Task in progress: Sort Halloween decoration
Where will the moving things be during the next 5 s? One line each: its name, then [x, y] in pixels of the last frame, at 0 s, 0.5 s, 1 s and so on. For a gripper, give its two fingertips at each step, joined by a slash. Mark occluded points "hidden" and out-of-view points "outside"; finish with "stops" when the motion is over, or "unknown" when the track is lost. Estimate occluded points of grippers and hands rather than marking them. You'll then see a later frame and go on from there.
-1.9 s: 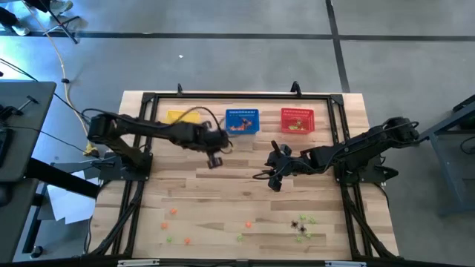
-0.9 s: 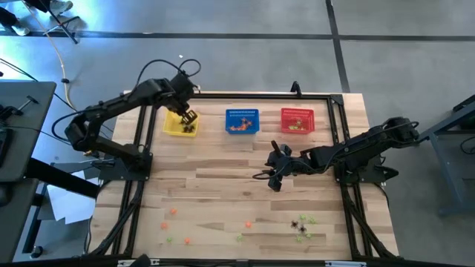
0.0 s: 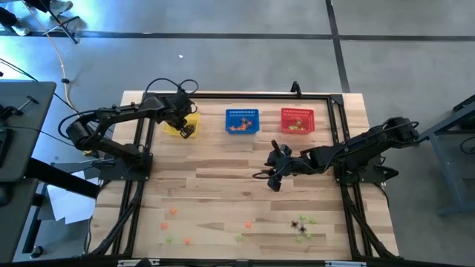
robot's left gripper: [183, 124]/[183, 124] [182, 122]/[183, 124] [180, 120]/[183, 123] [203, 129]/[205, 132] [216, 185]/[214, 190] [218, 202]/[216, 207] stops
robot's right gripper: [262, 171]/[264, 166] [262, 171]/[264, 166] [262, 171]/[264, 166] [256, 194]/[256, 188] [275, 224]/[276, 219] [292, 226]/[295, 222] [293, 232]/[297, 227] [290, 229]/[293, 223] [292, 227]/[295, 221] [288, 221]/[291, 215] [291, 222]/[295, 216]

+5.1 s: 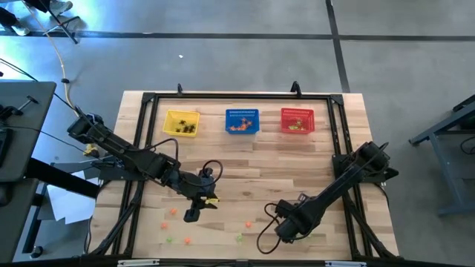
robot's left gripper: [218, 202]/[217, 208] [218, 202]/[217, 208] [218, 202]/[217, 208] [218, 202]/[217, 208] [229, 183]/[228, 189] [237, 180]/[236, 186] [246, 177]/[246, 184] [247, 177]/[247, 178] [247, 176]/[247, 176] [240, 168]/[240, 168] [189, 121]/[189, 121]
robot's right gripper: [291, 223]/[294, 217] [292, 224]/[296, 218] [295, 221]/[295, 221] [282, 206]/[282, 206] [254, 180]/[254, 180] [245, 180]/[245, 180] [244, 179]/[244, 179] [243, 179]/[243, 179] [242, 182]/[243, 178] [247, 182]/[252, 171] [266, 179]/[271, 171]

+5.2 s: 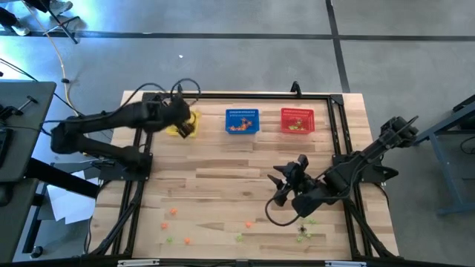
green toy spider: [303, 217] hidden hidden hidden hidden hidden hidden hidden hidden hidden [255, 194]
robot's left gripper: [182, 111]/[182, 111] [179, 116]/[179, 116] [183, 116]/[183, 116] [183, 117]/[186, 121] [193, 126]/[196, 129] [216, 178]/[214, 184] [214, 187]/[213, 193] [214, 186]/[213, 192] [214, 186]/[213, 192] [214, 186]/[213, 192] [231, 194]/[229, 200]
robot's right gripper: [268, 176]/[273, 168] [267, 179]/[272, 172] [266, 180]/[271, 173] [266, 180]/[271, 173] [265, 191]/[269, 183] [285, 206]/[291, 200] [298, 218]/[304, 215] [300, 220]/[307, 217] [305, 216]/[306, 215] [299, 210]/[299, 210] [264, 196]/[264, 196]

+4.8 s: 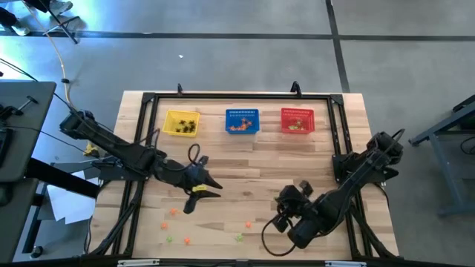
green toy spider: hidden [250, 193] [243, 190] [242, 189] [242, 188] [243, 188] [243, 187] [246, 175] [259, 150] [288, 128] [287, 118]
robot's left gripper: [222, 189]/[221, 196] [240, 192]/[239, 198] [243, 186]/[242, 192] [243, 185]/[242, 192] [242, 187]/[242, 188] [242, 188]/[242, 188] [243, 187]/[243, 187] [244, 181]/[244, 181] [257, 151]/[257, 151] [286, 128]/[286, 128] [287, 114]/[287, 114]
robot's right gripper: [275, 199]/[275, 199] [249, 194]/[249, 194] [245, 192]/[245, 192] [243, 192]/[243, 192] [243, 191]/[243, 191] [244, 192]/[244, 192] [244, 196]/[245, 194] [252, 204]/[255, 195] [283, 236]/[286, 228] [286, 241]/[289, 232] [286, 241]/[289, 232]

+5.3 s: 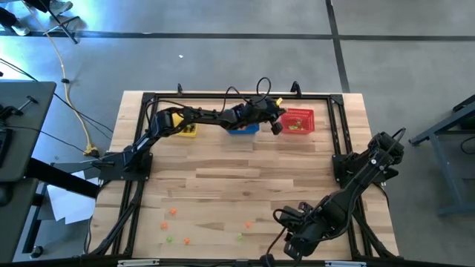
green toy spider: [286, 112] [288, 116] [289, 121] stops
robot's left gripper: [285, 111]/[285, 111] [286, 115]/[287, 116] [286, 114]/[288, 119] [281, 133]/[281, 137] [253, 186]/[250, 191] [244, 208]/[241, 214] [253, 229]/[249, 235] [253, 217]/[250, 224] [251, 217]/[249, 226] [246, 222]/[245, 225] [245, 225]/[245, 225]

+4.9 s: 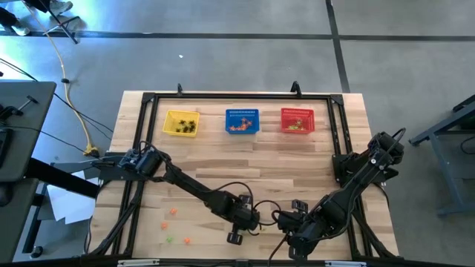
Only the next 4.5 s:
robot's left gripper: [245, 224]/[245, 225] [243, 224]/[243, 224] [232, 206]/[232, 206] [207, 168]/[207, 168] [227, 134]/[227, 134] [240, 115]/[240, 115] [240, 114]/[241, 116] [240, 115]/[244, 121] [237, 119]/[238, 127] [237, 121]/[238, 129]

